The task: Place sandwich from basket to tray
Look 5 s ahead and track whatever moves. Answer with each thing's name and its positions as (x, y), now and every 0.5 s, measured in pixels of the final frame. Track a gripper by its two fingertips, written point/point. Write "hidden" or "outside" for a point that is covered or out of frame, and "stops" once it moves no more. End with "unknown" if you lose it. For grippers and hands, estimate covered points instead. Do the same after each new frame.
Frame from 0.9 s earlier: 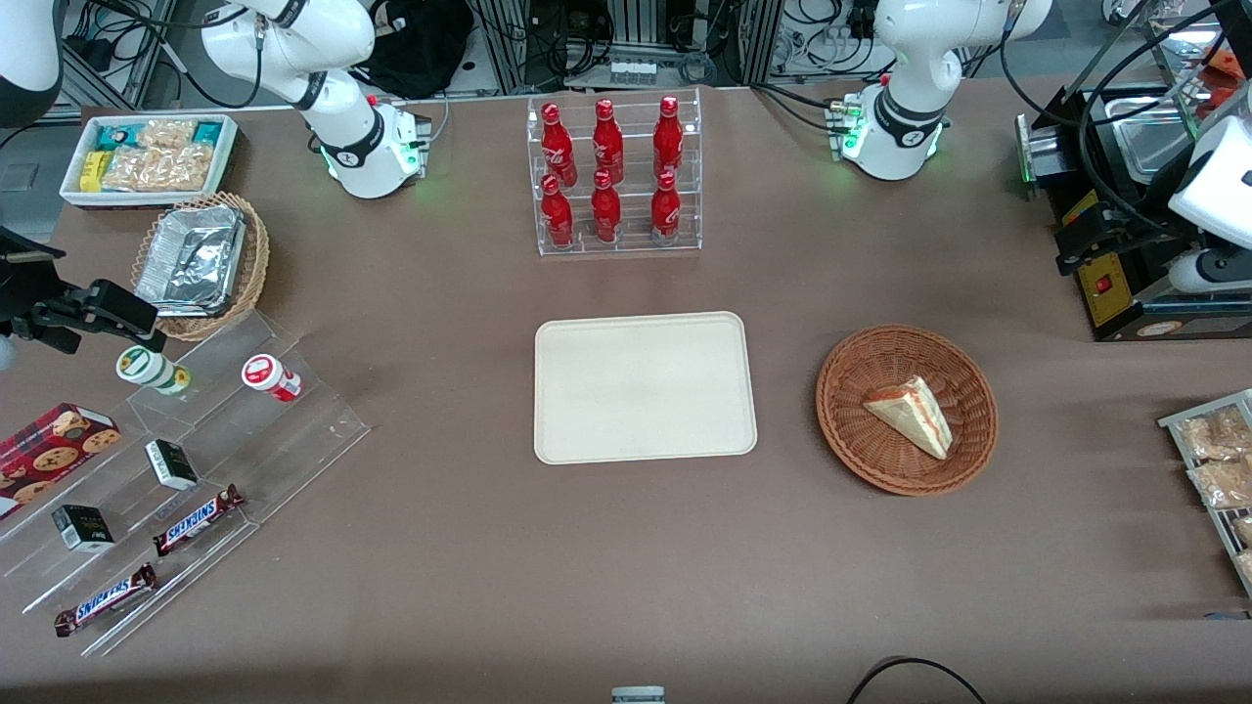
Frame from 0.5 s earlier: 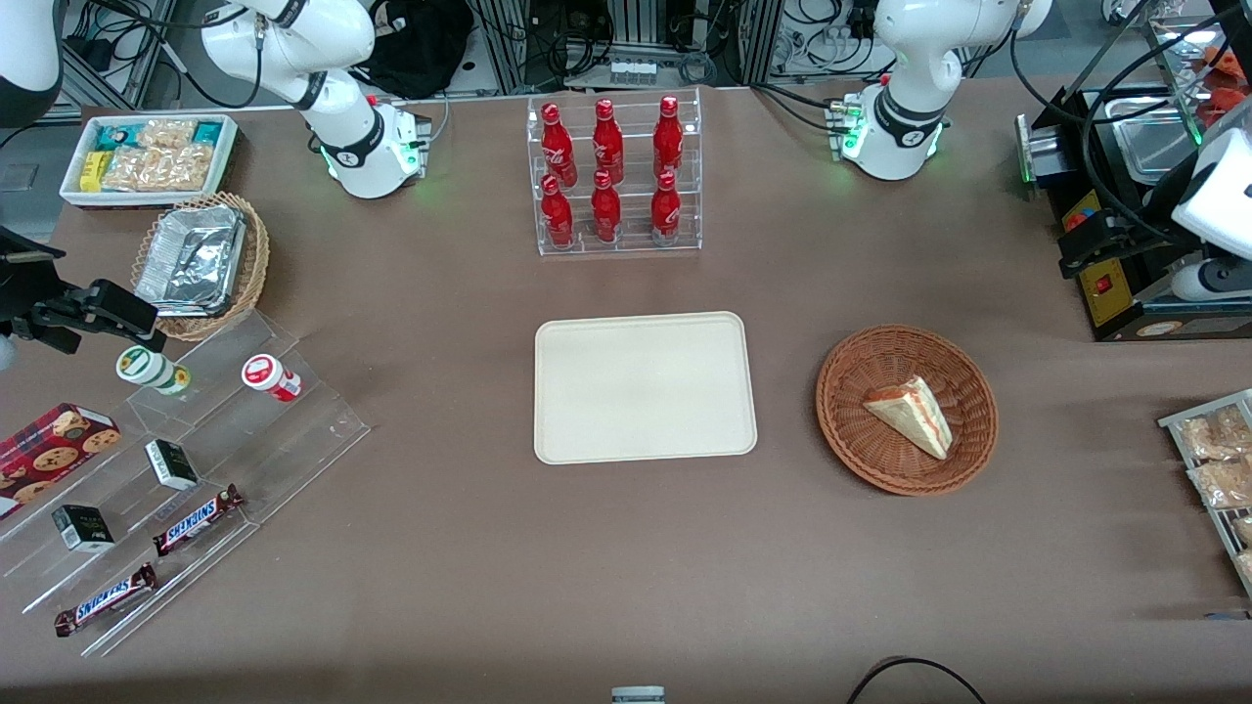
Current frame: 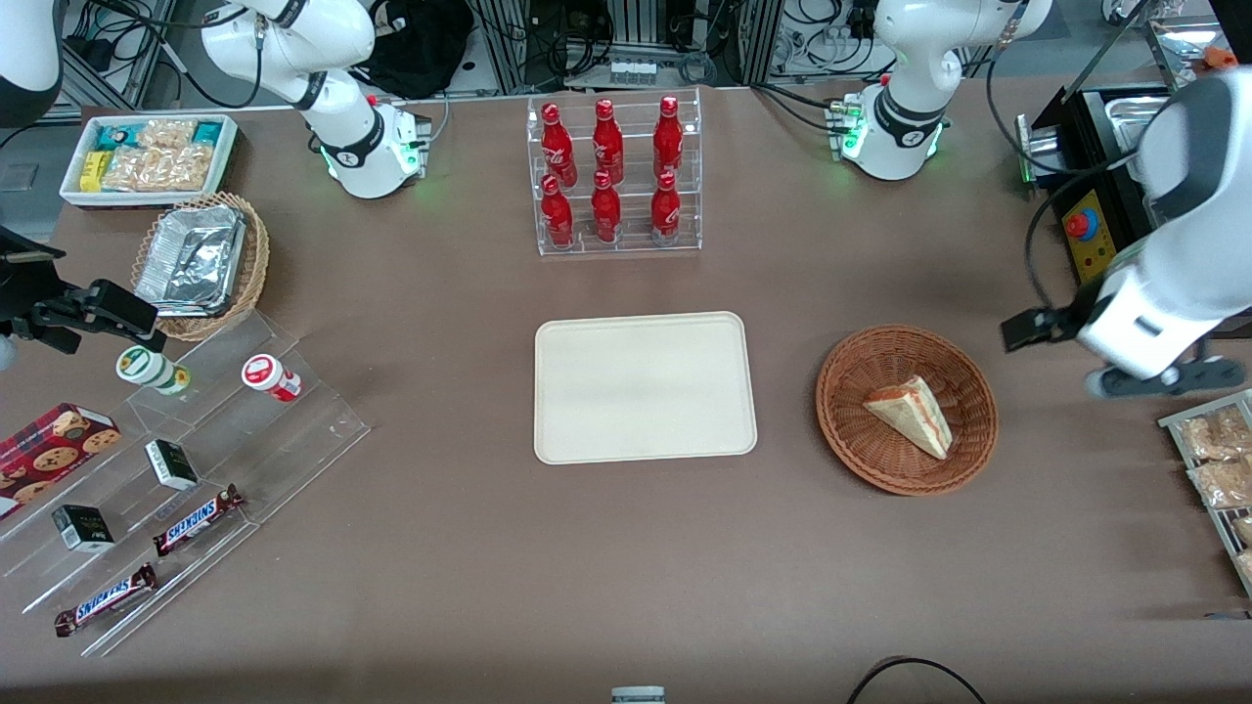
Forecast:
triangular sandwich: (912, 415) (912, 415) (912, 415) (912, 415) (912, 415) (916, 402) (837, 389) (722, 388) (656, 386) (635, 382) (634, 379)
gripper: (1009, 345)/(1083, 338) (962, 390)/(1016, 364) (922, 411)/(954, 370) (906, 415)/(933, 375) (904, 416)/(922, 389) (919, 398)/(926, 390) (838, 368)/(845, 362) (689, 362)/(697, 359) (643, 373)/(651, 371) (629, 359)/(638, 358) (623, 360)/(648, 358)

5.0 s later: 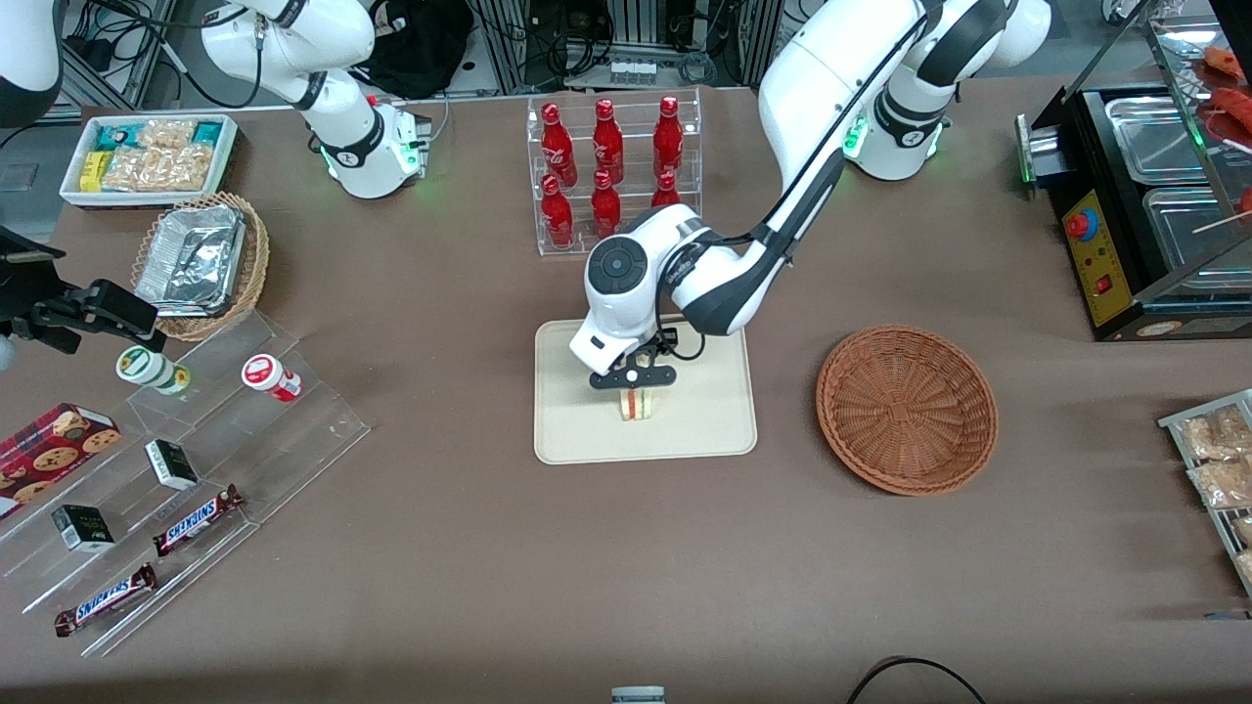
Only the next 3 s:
gripper: (621, 361)/(649, 359) (643, 353)/(700, 337) (813, 345)/(879, 313) (999, 297)/(1077, 273) (1062, 244)/(1144, 235) (1067, 244)/(1150, 240) (1080, 251)/(1166, 245)

